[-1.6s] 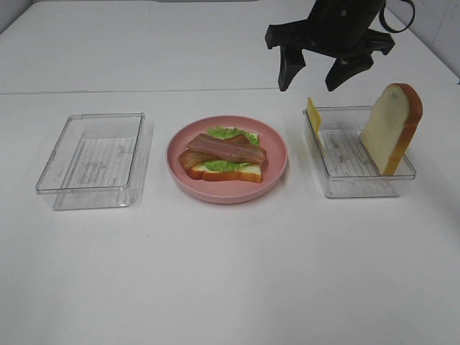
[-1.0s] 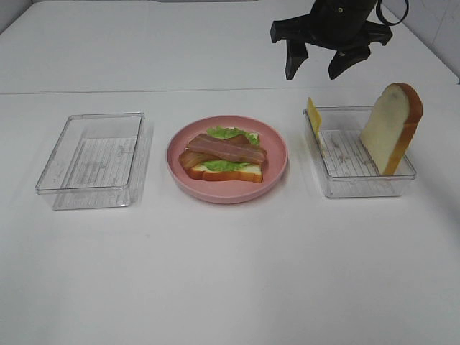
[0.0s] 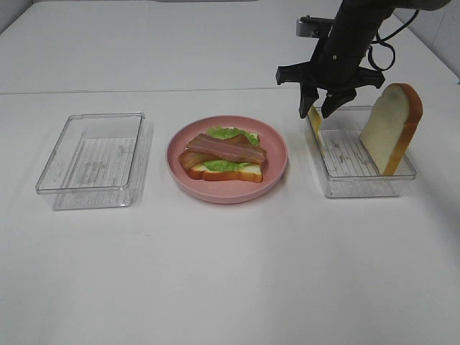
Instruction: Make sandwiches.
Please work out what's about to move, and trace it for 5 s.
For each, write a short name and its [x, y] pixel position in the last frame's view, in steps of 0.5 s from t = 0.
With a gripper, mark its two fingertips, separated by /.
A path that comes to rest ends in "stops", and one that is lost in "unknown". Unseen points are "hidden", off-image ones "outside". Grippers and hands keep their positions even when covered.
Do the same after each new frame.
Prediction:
yellow cheese slice: [314, 120] [314, 120] [314, 120] [316, 122] [317, 116] [294, 102] [221, 91] [204, 135] [210, 150] [219, 160] [220, 161]
black robot gripper: [303, 118]/[325, 118] [303, 116]/[325, 116] [303, 114]/[326, 114] [308, 121]/[320, 119] [313, 115]/[318, 113] [292, 97]/[296, 95] [221, 86]/[224, 86] [205, 125]/[210, 125] [233, 109]/[257, 108] [269, 79]/[317, 77] [369, 54]/[425, 50]

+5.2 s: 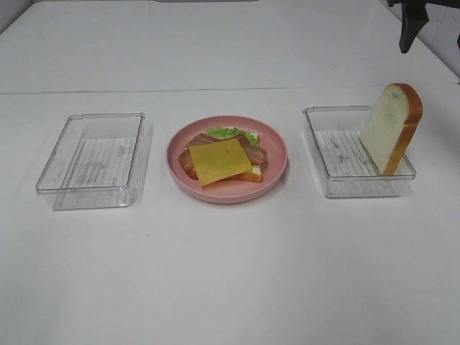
white bread slice: [391, 129] [391, 129] [391, 129] [374, 101] [356, 74] [323, 65] [258, 94] [215, 121] [217, 135] [220, 140] [220, 141]
black robot gripper: [403, 52]/[459, 52] [407, 67]/[458, 74] [389, 101]/[434, 106] [381, 73]/[415, 78] [373, 44]/[396, 50] [346, 37]/[361, 44] [282, 74]/[292, 84] [239, 108]/[248, 119] [236, 120]/[253, 143] [241, 121]/[275, 153] [284, 135]/[316, 155]

